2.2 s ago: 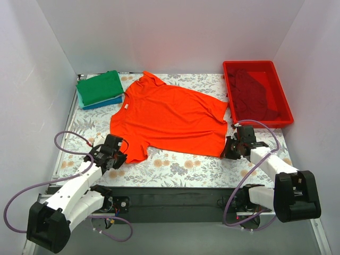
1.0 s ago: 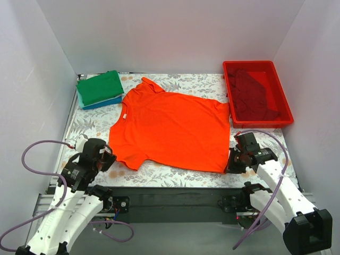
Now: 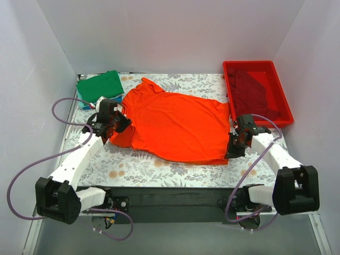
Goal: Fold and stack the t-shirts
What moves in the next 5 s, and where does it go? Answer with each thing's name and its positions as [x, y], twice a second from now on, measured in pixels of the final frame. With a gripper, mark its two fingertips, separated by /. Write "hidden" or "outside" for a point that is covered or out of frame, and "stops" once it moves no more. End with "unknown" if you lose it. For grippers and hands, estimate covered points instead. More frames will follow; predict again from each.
robot's left gripper: [131, 119]/[131, 119] [134, 108]/[134, 108] [133, 102]/[133, 102] [128, 100]/[128, 100] [129, 101]/[129, 101] [130, 107]/[131, 91] [116, 125]/[119, 111] [116, 138]/[119, 125] [116, 138]/[118, 129] [117, 136]/[119, 130] [117, 133]/[117, 133]
robot's right gripper: [225, 157]/[225, 157] [225, 147]/[225, 147] [226, 142]/[226, 142] [227, 141]/[227, 141] [229, 137]/[229, 137] [222, 128]/[236, 133] [225, 143]/[235, 146] [226, 149]/[234, 152] [225, 149]/[231, 152] [225, 151]/[228, 152] [227, 153]/[227, 153]

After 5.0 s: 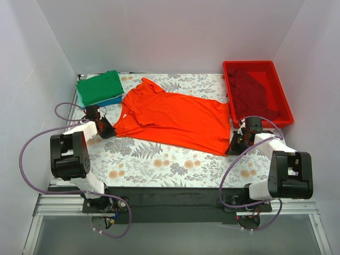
orange t-shirt: [172, 118] [171, 121] [170, 126] [169, 131] stops
robot's left gripper: [117, 133]/[117, 133] [111, 129]/[111, 129] [106, 139]/[106, 138] [95, 145]/[100, 132] [114, 135]/[120, 122] [135, 144]/[140, 131] [139, 145]/[144, 135] [143, 138]/[148, 129] [150, 132]/[150, 132] [155, 133]/[155, 133] [159, 133]/[160, 133]
robot's right gripper: [227, 153]/[227, 153] [229, 154]/[229, 154] [230, 157]/[230, 157] [223, 161]/[238, 167] [223, 150]/[236, 154] [220, 152]/[232, 155] [219, 154]/[231, 156] [219, 156]/[230, 158] stops

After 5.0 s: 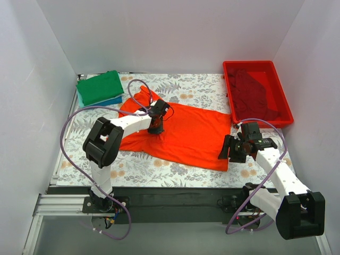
orange t-shirt: [170, 132] [170, 132] [170, 132] [171, 132] [171, 131] [172, 131] [172, 131] [172, 131] [172, 131] [170, 136] [169, 140]
robot's left gripper: [159, 133]/[159, 133] [149, 137]/[162, 129] [140, 131]/[151, 119] [125, 153]/[133, 138] [120, 153]/[127, 138] [120, 153]/[127, 138] [122, 137]/[129, 122] [138, 132]/[147, 117] [140, 141]/[148, 127] [132, 150]/[138, 135] [127, 151]/[133, 135]
robot's right gripper: [219, 157]/[230, 160] [220, 151]/[230, 153] [219, 149]/[228, 150] [224, 150]/[226, 150] [227, 149]/[228, 149] [231, 150]/[232, 150] [228, 145]/[241, 148] [206, 143]/[218, 144] [200, 153]/[211, 154] [202, 160]/[213, 161] [206, 166]/[217, 168]

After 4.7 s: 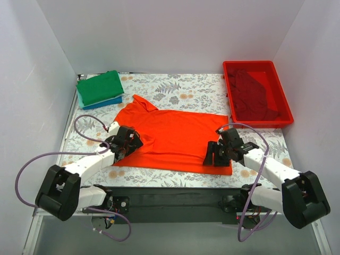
orange t-shirt: [169, 139] [169, 140] [169, 141] [169, 143] [168, 147] stops
robot's left gripper: [130, 154]/[136, 139] [130, 141]/[136, 125] [139, 143]/[146, 128] [137, 148]/[144, 133] [134, 155]/[140, 139] [133, 143]/[140, 126] [130, 131]/[138, 115] [127, 133]/[135, 117] [126, 136]/[134, 120] [126, 136]/[133, 120] [129, 115]/[134, 104]
robot's right gripper: [203, 163]/[214, 165] [204, 156]/[216, 158] [200, 153]/[212, 154] [200, 156]/[211, 157] [200, 162]/[211, 162] [203, 144]/[217, 144] [215, 128]/[228, 128] [217, 125]/[228, 125] [219, 123]/[227, 124] [223, 123]/[227, 123] [223, 123]/[223, 123]

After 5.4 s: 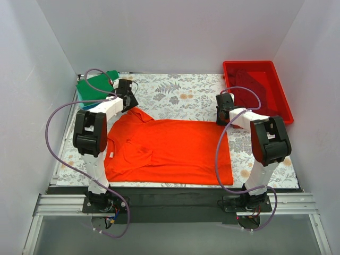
orange t-shirt: [167, 149] [167, 149] [167, 149] [167, 148] [166, 147] [163, 140] [162, 137] [162, 141] [162, 144] stops
robot's left gripper: [130, 108]/[133, 103] [127, 110]/[130, 105] [130, 106]/[130, 106] [130, 97]/[130, 97] [132, 99]/[132, 99] [126, 84]/[126, 84] [124, 102]/[124, 102] [121, 113]/[121, 113] [117, 122]/[117, 122] [116, 128]/[116, 128] [115, 143]/[117, 128]
robot's right gripper: [223, 124]/[223, 124] [222, 124]/[222, 124] [222, 124]/[222, 124] [222, 124]/[222, 124] [222, 122]/[222, 122] [219, 111]/[219, 111] [219, 114]/[219, 114] [222, 125]/[222, 125] [223, 131]/[223, 131] [223, 139]/[224, 139] [218, 142]/[230, 142]

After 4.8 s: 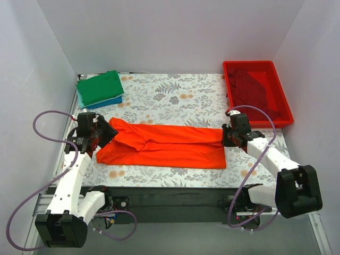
robot's left gripper: [115, 137]/[116, 129] [119, 140]/[121, 126] [113, 136]/[116, 124] [113, 138]/[116, 125] [112, 137]/[115, 125] [113, 141]/[115, 132] [117, 148]/[119, 141] [119, 152]/[120, 147] [120, 152]/[120, 152] stops
robot's right gripper: [222, 142]/[225, 142] [203, 136]/[212, 134] [146, 148]/[154, 144] [135, 151]/[141, 147] [137, 149]/[139, 148] [138, 147]/[138, 147] [142, 145]/[142, 145] [143, 146]/[143, 146] [144, 146]/[144, 146] [145, 147]/[145, 147] [146, 152]/[146, 152]

